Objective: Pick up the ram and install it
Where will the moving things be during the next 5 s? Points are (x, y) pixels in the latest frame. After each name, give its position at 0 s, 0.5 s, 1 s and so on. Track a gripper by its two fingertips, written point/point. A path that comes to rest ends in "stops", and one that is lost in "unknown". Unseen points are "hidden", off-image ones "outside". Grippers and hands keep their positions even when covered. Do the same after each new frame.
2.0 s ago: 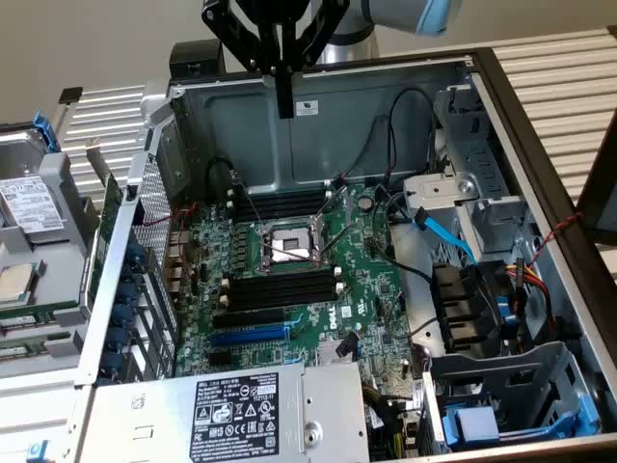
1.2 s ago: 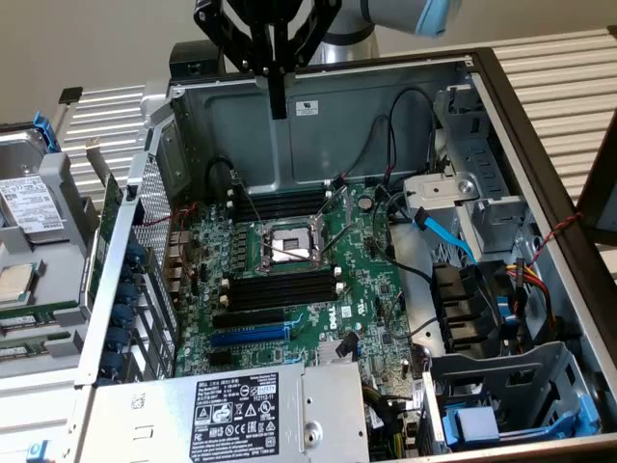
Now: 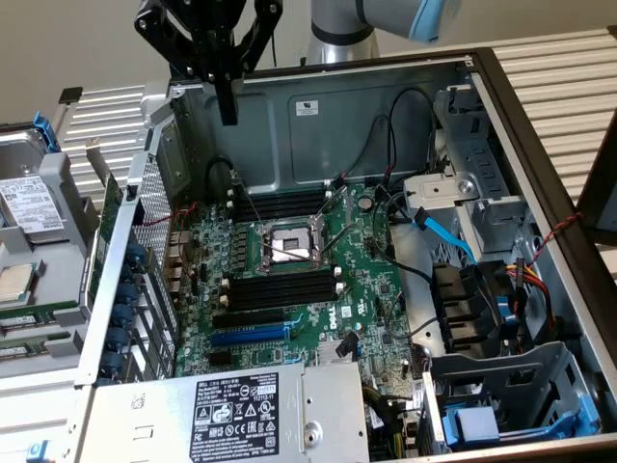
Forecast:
black robot gripper: (227, 124)/(234, 124) (212, 126)/(219, 126) (199, 128)/(205, 127) (186, 129)/(193, 128) (174, 130)/(181, 129) (162, 131)/(169, 130) (149, 131)/(157, 131) (135, 133)/(142, 133) (120, 135)/(128, 134) (105, 136)/(113, 135) (91, 138)/(98, 137)

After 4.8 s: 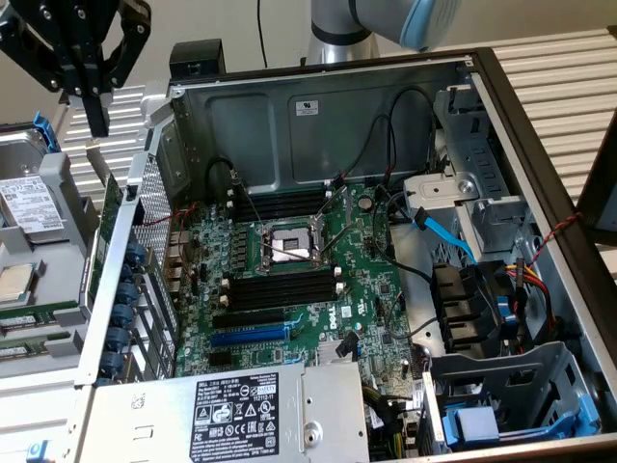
black robot gripper: (96, 137)/(104, 136) (82, 139)/(90, 138) (72, 142)/(80, 141) (65, 146)/(73, 145) (54, 150)/(62, 149) (38, 154)/(46, 153) (21, 159)/(29, 158) (6, 164)/(14, 163) (0, 166)/(6, 165) outside outside

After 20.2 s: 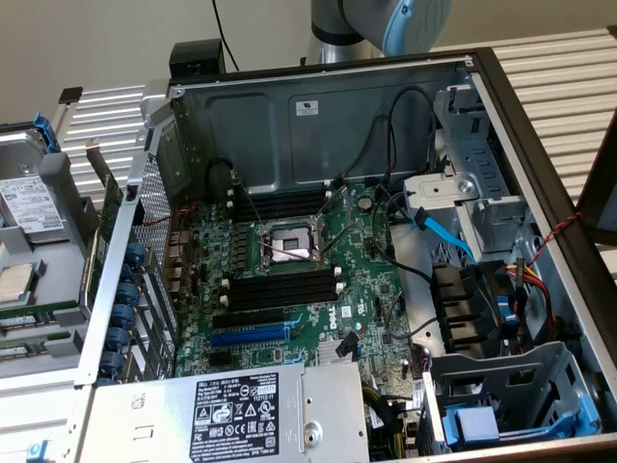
black robot gripper: outside outside outside outside outside outside (6, 265)/(0, 290) (9, 272)/(2, 297) (11, 279)/(3, 305) (13, 286)/(5, 313) (15, 295)/(8, 322)

